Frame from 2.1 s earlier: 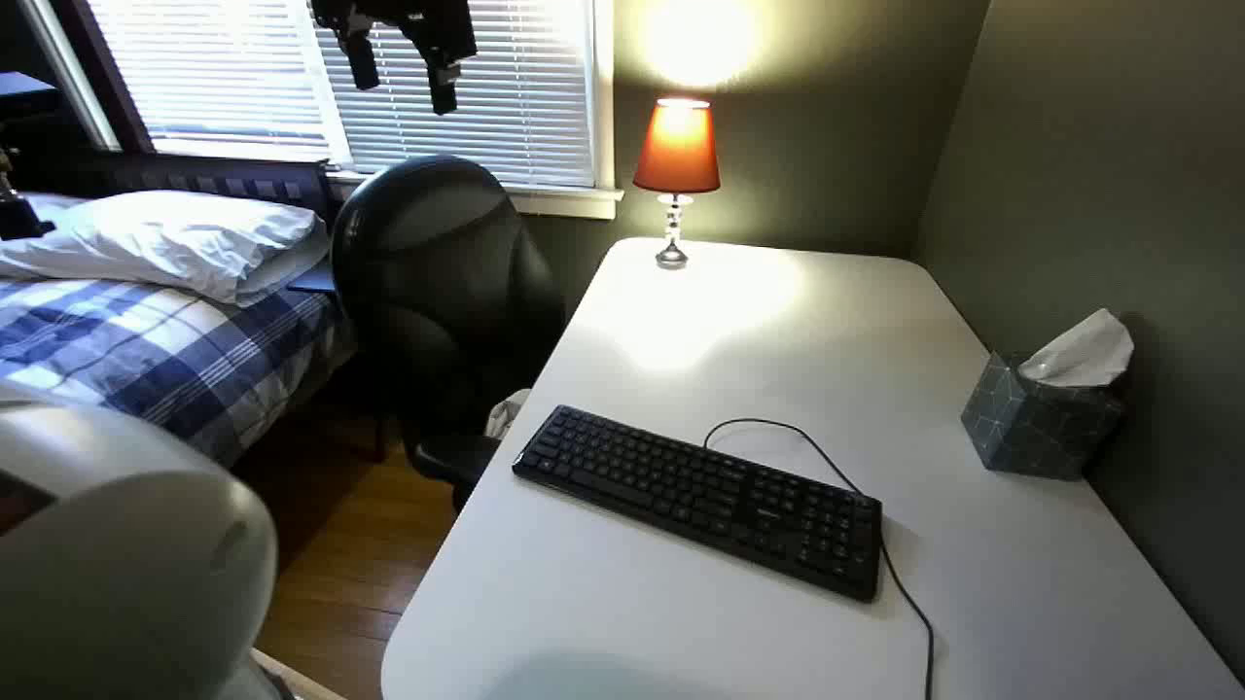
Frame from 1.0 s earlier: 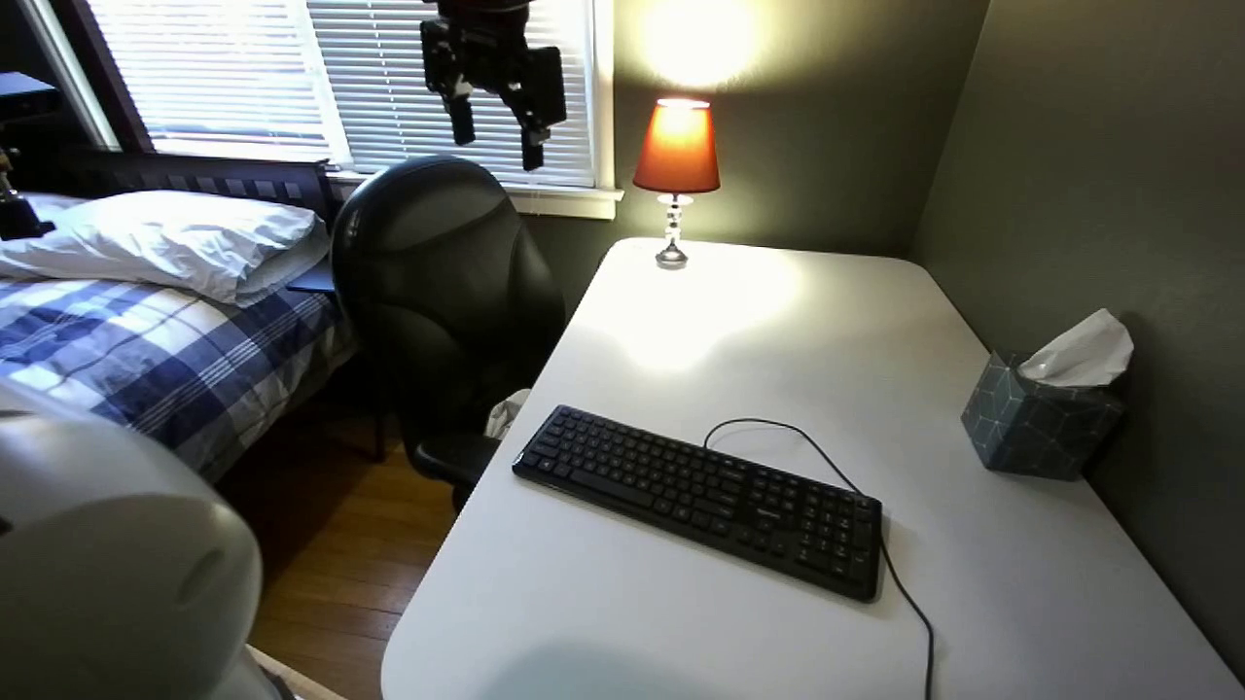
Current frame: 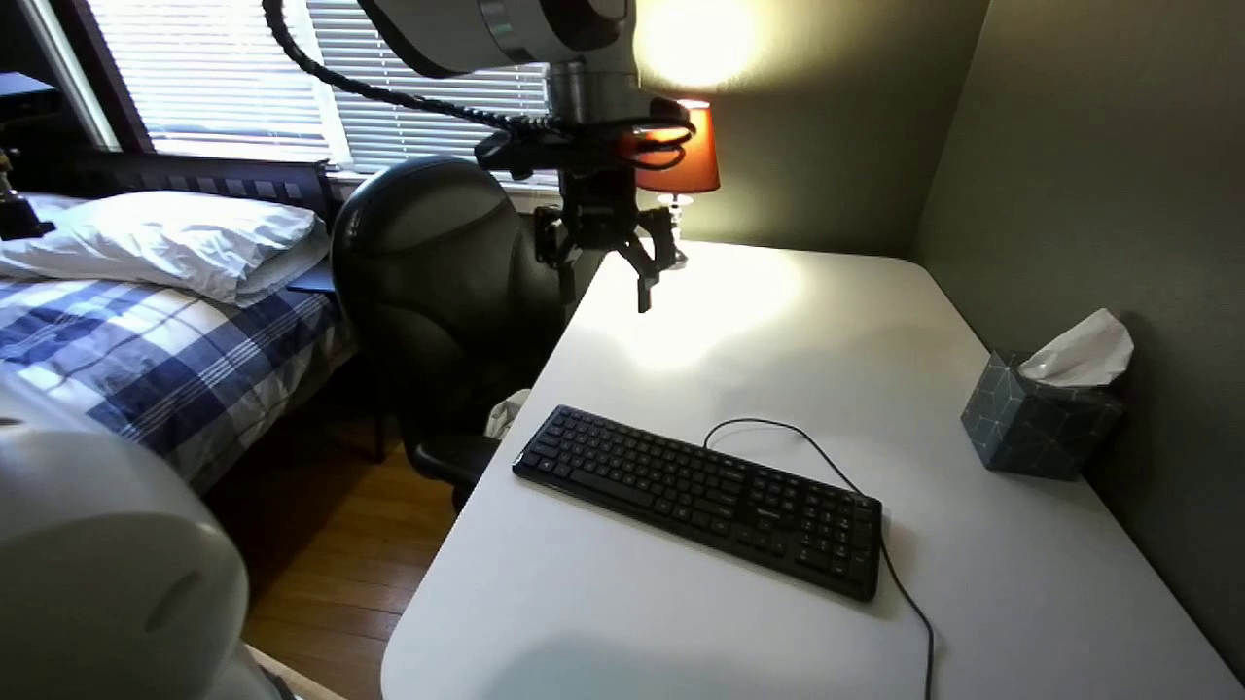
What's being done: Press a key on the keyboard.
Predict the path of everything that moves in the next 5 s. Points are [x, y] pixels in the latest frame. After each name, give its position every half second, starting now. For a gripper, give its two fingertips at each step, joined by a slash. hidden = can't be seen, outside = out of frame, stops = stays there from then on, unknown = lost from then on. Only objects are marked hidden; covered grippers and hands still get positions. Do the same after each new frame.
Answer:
gripper: [645, 311]/[575, 305] [665, 365]/[593, 355] [668, 380]/[598, 369] [645, 435]/[613, 428] [630, 460]/[629, 460] [633, 471]/[632, 471] [636, 476]/[636, 476] stops

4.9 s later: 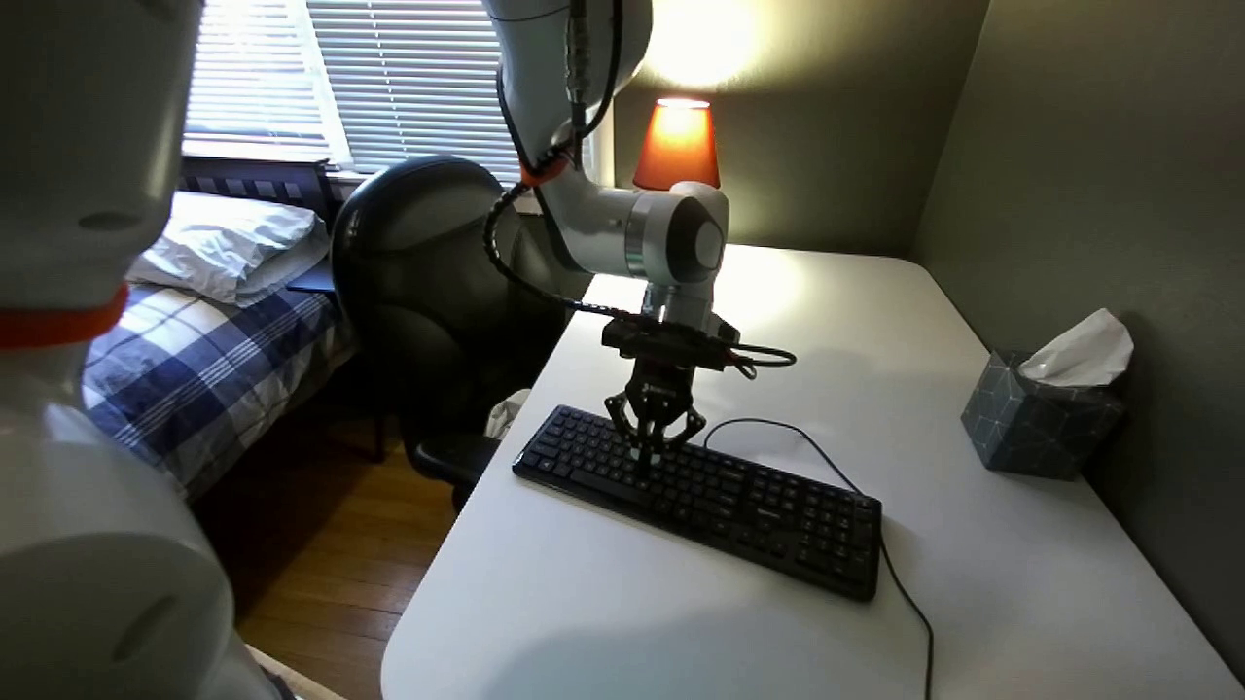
gripper: [644, 481]/[644, 481] [645, 484]/[644, 484] [645, 487]/[644, 487] [645, 489]/[644, 489] [645, 488]/[645, 488] [645, 488]/[645, 488] [645, 488]/[645, 488] [646, 486]/[645, 486] [646, 479]/[645, 479] [658, 472]/[630, 466] [680, 445]/[616, 432]

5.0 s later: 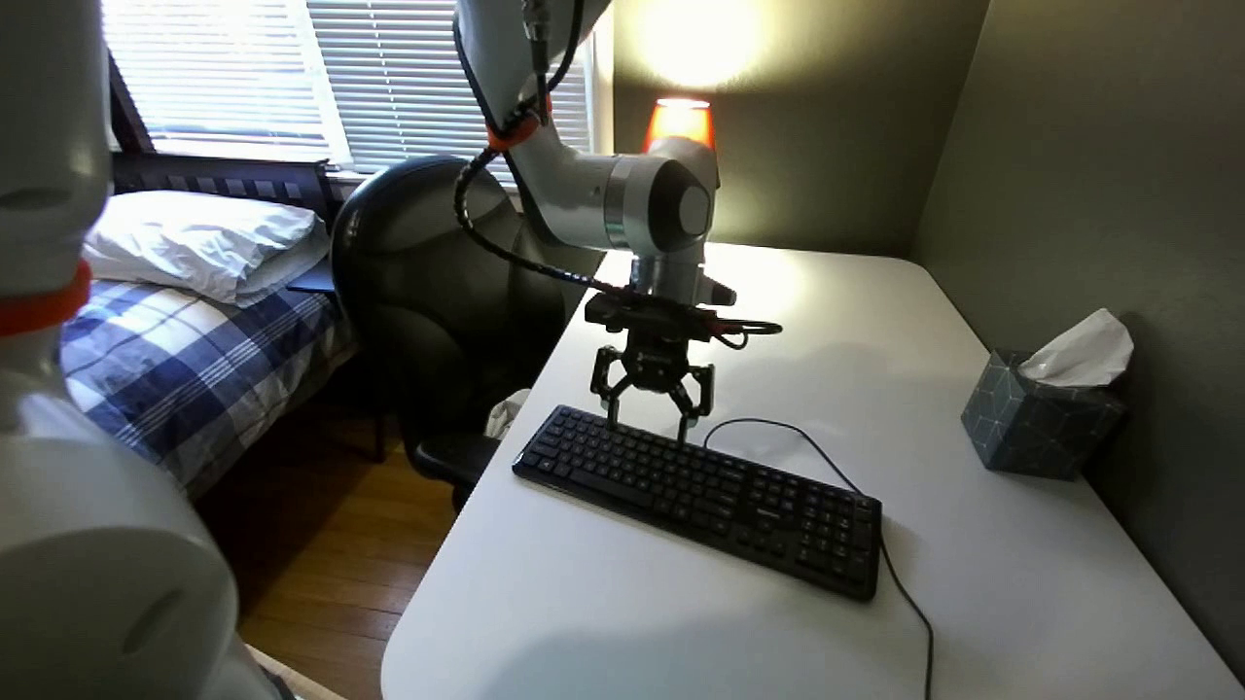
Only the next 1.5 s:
gripper: [680, 445]/[616, 432] [678, 416]/[611, 402] [678, 391]/[607, 380] [673, 376]/[601, 365]

